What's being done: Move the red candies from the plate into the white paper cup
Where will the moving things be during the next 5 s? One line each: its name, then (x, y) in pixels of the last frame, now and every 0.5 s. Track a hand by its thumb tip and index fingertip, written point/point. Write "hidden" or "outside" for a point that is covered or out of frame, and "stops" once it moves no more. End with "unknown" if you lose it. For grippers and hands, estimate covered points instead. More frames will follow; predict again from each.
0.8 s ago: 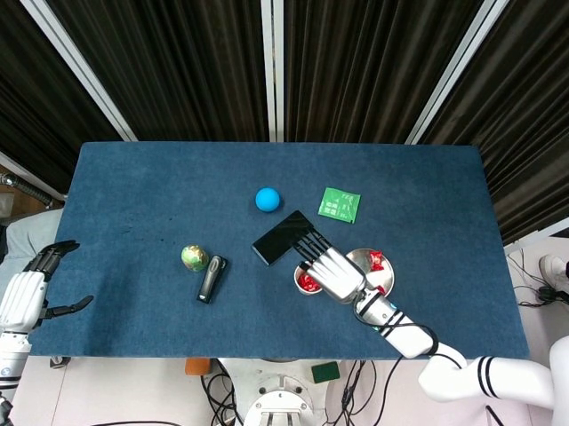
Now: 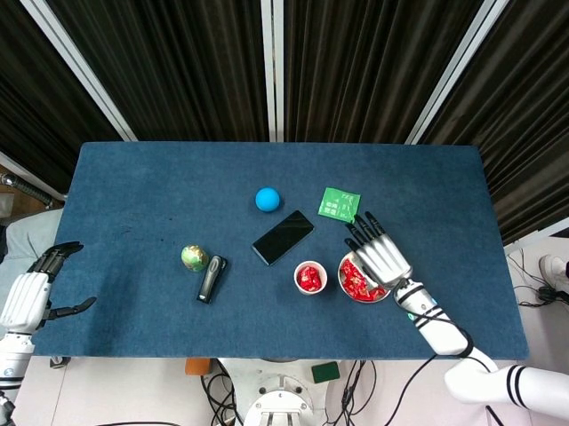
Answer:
red wrapped candy: hidden (376, 260) (375, 262) (375, 264) (374, 269) (372, 271) (368, 270) (354, 266) (317, 271) stops
right robot hand: (358, 265)/(345, 241) (375, 266)/(369, 244) (376, 267)/(370, 247) (377, 269)/(371, 248) (377, 274)/(369, 249) (375, 276)/(366, 250) (372, 275)/(363, 250) (358, 271)/(349, 248) (325, 275)/(312, 253) (337, 278)/(317, 251) (369, 288)/(352, 261)

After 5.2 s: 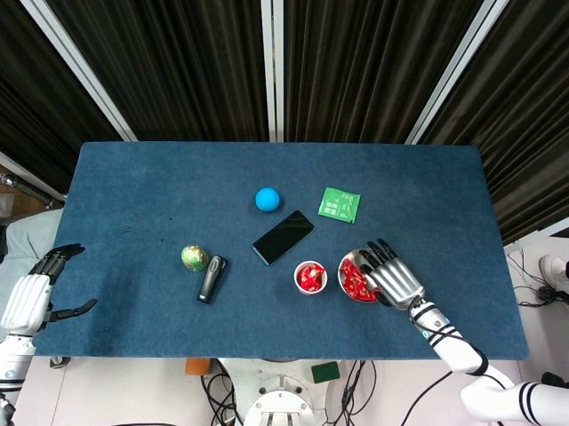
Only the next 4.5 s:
red wrapped candy: (360, 282) (359, 283) (358, 283) (358, 283) (362, 282) (365, 282) (363, 282) (352, 276) (326, 267) (309, 277)
right robot hand: (376, 294)/(361, 267) (367, 292)/(354, 268) (361, 290)/(349, 267) (362, 289)/(350, 266) (368, 288)/(357, 266) (370, 288)/(361, 265) (366, 288)/(358, 264) (357, 280)/(349, 259) (331, 271)/(321, 252) (313, 281)/(300, 264)

